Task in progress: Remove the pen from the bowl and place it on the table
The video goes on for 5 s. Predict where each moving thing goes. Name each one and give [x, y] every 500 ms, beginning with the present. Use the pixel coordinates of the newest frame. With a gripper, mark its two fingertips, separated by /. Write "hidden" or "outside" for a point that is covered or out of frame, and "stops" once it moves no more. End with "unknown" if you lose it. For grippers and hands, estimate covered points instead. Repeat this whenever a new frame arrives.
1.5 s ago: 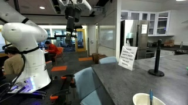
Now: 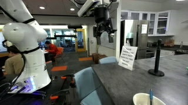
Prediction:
blue pen: [151, 99] [151, 99] [151, 99] [151, 99] [151, 99] [151, 99] [151, 99] [151, 99] [150, 96] [148, 88] [145, 80]
gripper: [111, 43]/[100, 45] [138, 56]/[118, 56] [154, 59]/[130, 60] [150, 64]/[128, 63] [156, 83]/[134, 79] [167, 95]/[143, 89] [162, 102]/[146, 97] [158, 104]/[144, 99] outside/[144, 102] [155, 102]/[152, 101] [150, 80]/[148, 80]

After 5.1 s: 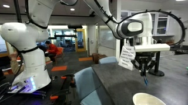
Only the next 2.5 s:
blue pen: [145, 78] [137, 75] [140, 82] [140, 85] stops
gripper: [145, 76]/[143, 76] [136, 73]/[134, 73] [138, 80]/[137, 80] [141, 78]/[139, 79] [143, 74]/[134, 76] [143, 59]/[129, 59]

